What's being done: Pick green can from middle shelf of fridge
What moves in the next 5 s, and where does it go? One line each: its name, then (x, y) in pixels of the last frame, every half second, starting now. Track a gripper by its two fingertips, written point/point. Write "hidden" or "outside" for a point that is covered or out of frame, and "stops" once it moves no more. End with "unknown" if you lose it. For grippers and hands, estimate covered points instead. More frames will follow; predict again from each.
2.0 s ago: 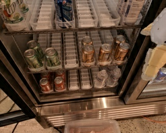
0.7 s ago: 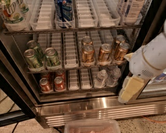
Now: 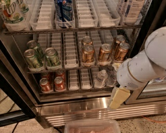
robot gripper: (110, 109)/(113, 65) (109, 109)/(112, 65) (102, 108)/(113, 65) (94, 105)/(111, 64) (84, 98)/(106, 58) (82, 97)/(105, 58) (76, 94)/(101, 58) (63, 94)/(89, 60) (52, 97)/(77, 63) (50, 94)/(74, 61) (50, 88)/(76, 55)

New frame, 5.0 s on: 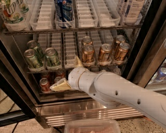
robot gripper: (50, 88)/(76, 55) (49, 87)/(75, 55) (47, 83)/(73, 57) (46, 79)/(72, 54) (47, 75)/(70, 52) (47, 70)/(67, 52) (47, 66)/(63, 52) (46, 65)/(61, 52) (46, 64)/(60, 52) (45, 63)/(58, 52) (45, 63)/(58, 52)

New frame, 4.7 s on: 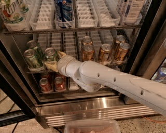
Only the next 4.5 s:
green soda can: (52, 58) (52, 58) (52, 58) (52, 56) (52, 55) (53, 55) (60, 59) (67, 64) (73, 67) (75, 70)
robot gripper: (45, 63)/(58, 52) (44, 63)/(58, 52) (44, 63)/(57, 52) (44, 61)/(57, 50) (44, 59)/(57, 48) (46, 59)/(58, 48) (52, 64)/(64, 52) (60, 69)/(72, 55) (66, 73)/(77, 58) (70, 76)/(80, 59)

